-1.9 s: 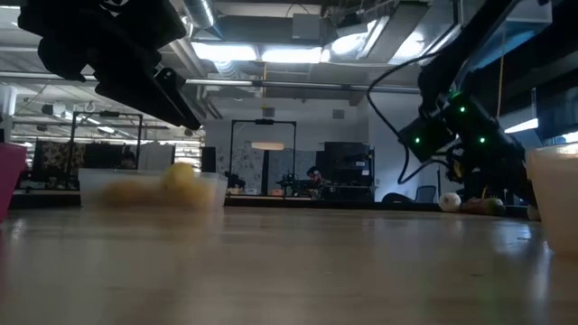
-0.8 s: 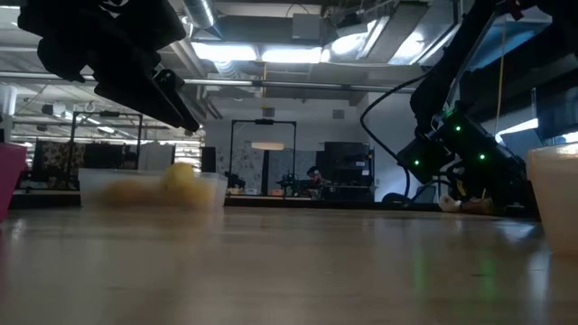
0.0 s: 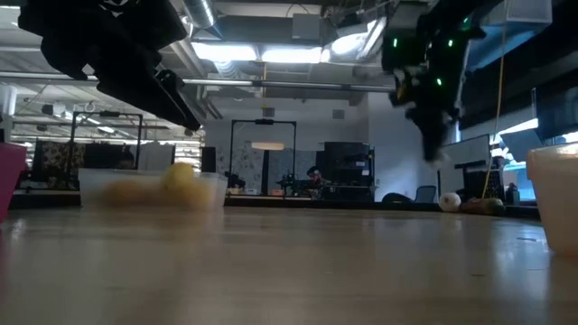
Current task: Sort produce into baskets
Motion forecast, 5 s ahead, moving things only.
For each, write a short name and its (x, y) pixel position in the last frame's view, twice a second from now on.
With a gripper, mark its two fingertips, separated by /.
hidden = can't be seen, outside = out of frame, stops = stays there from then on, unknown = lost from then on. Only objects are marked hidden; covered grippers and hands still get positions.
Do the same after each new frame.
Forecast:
small white garlic bulb: (440, 160) (355, 99) (316, 44) (281, 17) (278, 11) (278, 8) (278, 9) (278, 9) (278, 7) (263, 33) (210, 58)
robot's left gripper: (197, 128)/(182, 122) (217, 115)/(210, 111) (250, 81)/(251, 65) (268, 50)/(266, 21) (269, 45)/(269, 15) (269, 49)/(268, 18) (277, 35)/(275, 8) (280, 21)/(279, 7) (279, 14)/(279, 13) (273, 49)/(273, 48) (208, 76)/(207, 75)
robot's right gripper: (431, 160)/(433, 158) (351, 99)/(353, 100) (312, 33)/(313, 35) (278, 8)/(280, 8) outside outside outside outside outside outside (349, 101)/(346, 99)

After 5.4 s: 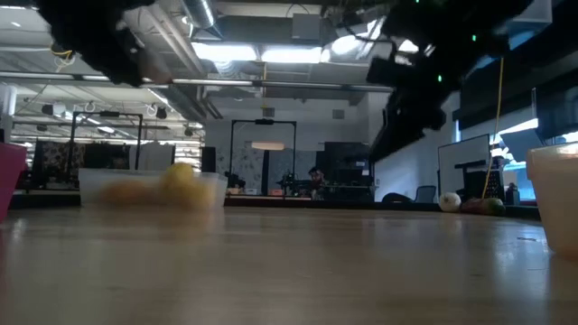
robot's left gripper: (143, 83)/(142, 82) outside outside outside outside (83, 87)/(68, 67) (162, 97)/(155, 84) (196, 102)/(194, 91) (204, 109)/(204, 100) stops
robot's right gripper: (369, 158)/(369, 155) (373, 172)/(373, 168) (366, 175)/(366, 170) (366, 175)/(366, 170) (365, 174)/(366, 170) (356, 163)/(361, 162) (378, 161)/(393, 156) (429, 174)/(447, 167) (437, 191)/(456, 184) (436, 204)/(456, 197) (430, 204)/(446, 200)

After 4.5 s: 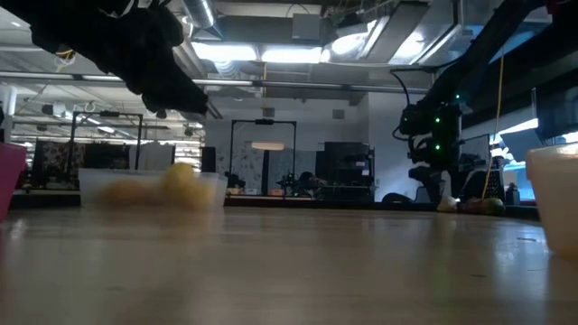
round white onion: (447, 202) (442, 202) (419, 182) (396, 162) (344, 111) (305, 56) (294, 54) (285, 54) (285, 57) (286, 57) (275, 47)
robot's left gripper: (207, 109)/(206, 101) (207, 109)/(206, 100) (207, 108)/(206, 100) (208, 108)/(207, 100) (215, 100)/(217, 91) (242, 76)/(245, 67) (270, 69)/(269, 71) (277, 70)/(276, 75) (276, 64)/(272, 72) (275, 67)/(274, 69) (273, 57)/(272, 59)
robot's right gripper: (436, 204)/(456, 197) (430, 204)/(446, 200) (436, 203)/(445, 200) (395, 164)/(399, 164) (335, 114)/(336, 117) (311, 60)/(308, 63) (303, 33)/(298, 43) (291, 47)/(286, 57) (286, 57)/(284, 68) (286, 56)/(285, 68) (313, 54)/(310, 73)

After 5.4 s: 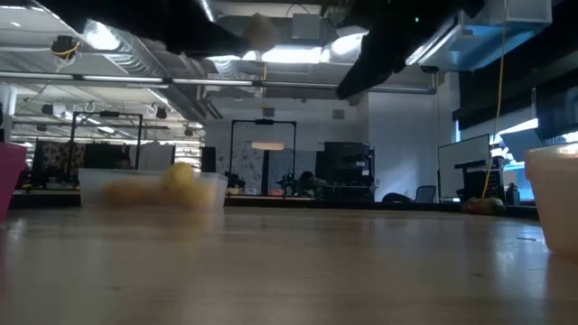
round white onion: (260, 33) (205, 51) (144, 2) hidden hidden hidden hidden hidden hidden hidden hidden
robot's left gripper: (249, 48)/(249, 47) (193, 68)/(190, 66) (121, 8)/(116, 3) outside outside outside (142, 78)/(144, 71) (197, 106)/(198, 108) (204, 115)/(205, 121) stops
robot's right gripper: (338, 90)/(339, 96) (336, 108)/(337, 111) (343, 119)/(343, 121) (343, 120)/(343, 121) (347, 123)/(345, 123) (348, 124)/(347, 124) (387, 147)/(390, 138) (425, 163)/(435, 154) (452, 179)/(467, 170) (463, 196)/(478, 186) (483, 207)/(492, 196)

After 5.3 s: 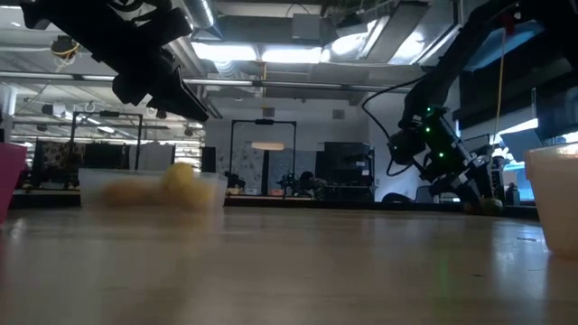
carrot with green top: (483, 207) (452, 205) (421, 203) (403, 202) hidden hidden hidden hidden hidden hidden hidden
robot's left gripper: (206, 112)/(206, 119) (206, 112)/(206, 119) (206, 112)/(207, 119) (206, 112)/(207, 118) (206, 112)/(202, 110) (205, 95)/(195, 89) (210, 89)/(201, 80) (211, 70)/(201, 59) (191, 30)/(176, 18) (168, 7)/(162, 2) (154, 15)/(151, 13)
robot's right gripper: (482, 209)/(492, 199) (461, 211)/(472, 207) (432, 214)/(439, 210) (422, 186)/(424, 184) (521, 97)/(508, 104) outside outside outside (538, 98)/(525, 104) (377, 98)/(377, 98) (358, 90)/(357, 90)

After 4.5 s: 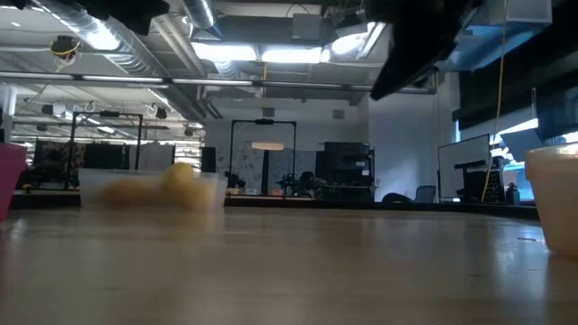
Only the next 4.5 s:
robot's left gripper: (168, 7)/(162, 2) (154, 15)/(151, 13) (158, 23)/(157, 22) (166, 29)/(166, 29) (167, 55)/(167, 55) (153, 84)/(153, 84) stops
robot's right gripper: (377, 98)/(377, 98) (358, 90)/(357, 90) (395, 102)/(395, 102) (430, 114)/(430, 115) (437, 107)/(437, 107) (443, 113)/(443, 113) (459, 84)/(458, 84) (465, 84)/(465, 85) stops

